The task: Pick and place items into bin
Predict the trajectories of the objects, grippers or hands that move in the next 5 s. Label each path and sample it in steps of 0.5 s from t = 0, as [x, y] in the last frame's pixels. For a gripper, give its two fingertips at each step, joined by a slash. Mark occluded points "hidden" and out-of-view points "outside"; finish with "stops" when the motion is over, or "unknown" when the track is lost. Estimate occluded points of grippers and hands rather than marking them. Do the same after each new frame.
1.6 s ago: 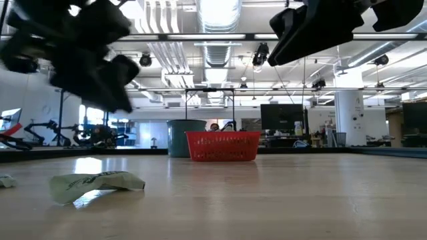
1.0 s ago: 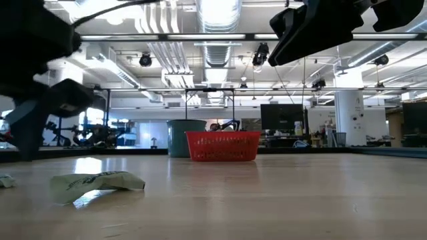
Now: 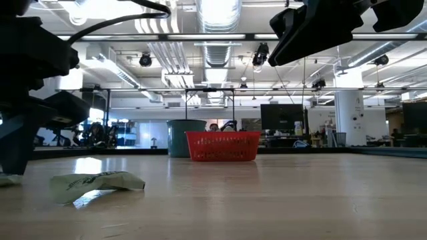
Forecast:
small crumpled white wrapper: [7, 179] [72, 152] [137, 125] [202, 97] [212, 97] [221, 108] hidden hidden hidden hidden hidden
robot's left gripper: [15, 183]/outside [64, 155]/[62, 156] [178, 100]/[178, 100] [199, 98]/[200, 99] [203, 94]/[203, 94] [219, 116]/[219, 116] [219, 113]/[221, 116] [195, 112]/[193, 116] [160, 108]/[144, 111] [132, 140]/[96, 142] [122, 158]/[74, 160]
robot's right gripper: [277, 64]/[273, 64] [277, 64]/[273, 64] [277, 64]/[273, 64] [279, 68]/[275, 68] [279, 68]/[275, 68] [280, 70]/[276, 70] [282, 74]/[278, 74] stops

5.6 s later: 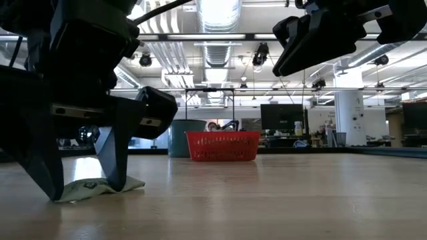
pale paper wrapper with black print: [97, 188] [114, 184] [194, 144] [216, 123] [215, 123] [213, 126] [214, 127] hidden hidden hidden hidden
robot's left gripper: [119, 193]/[72, 200] [103, 192]/[97, 193] [203, 145]/[202, 145] [219, 123]/[219, 123] [213, 119]/[213, 119] [210, 122]/[210, 123] [209, 122]/[208, 125] [208, 84]/[208, 86] [182, 28]/[182, 27] [150, 14]/[149, 10] [134, 26]/[133, 21]
robot's right gripper: [281, 74]/[277, 74] [281, 74]/[277, 74] [281, 74]/[277, 74] [281, 75]/[277, 75] [282, 76]/[278, 77] [282, 77]/[278, 77] [282, 77]/[278, 77] [267, 22]/[263, 24] [255, 6]/[253, 7] [266, 8]/[266, 10] [292, 23]/[292, 25]

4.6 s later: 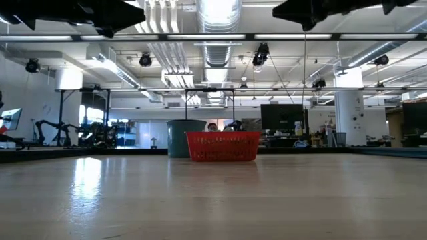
robot's left gripper: [145, 15]/[144, 11] [133, 31]/[131, 26] [114, 31]/[110, 25] [112, 41]/[107, 33] [108, 41]/[102, 33] [109, 70]/[104, 66] [109, 74]/[104, 70] [110, 77]/[104, 74] stops
robot's right gripper: [271, 12]/[270, 13] [297, 23]/[296, 25] [307, 22]/[307, 24] [312, 10]/[311, 13] [312, 11]/[311, 14] [312, 15]/[310, 18] [313, 24]/[311, 27] [319, 24]/[317, 26] [340, 20]/[337, 23] [336, 55]/[333, 56] [336, 60]/[334, 61]

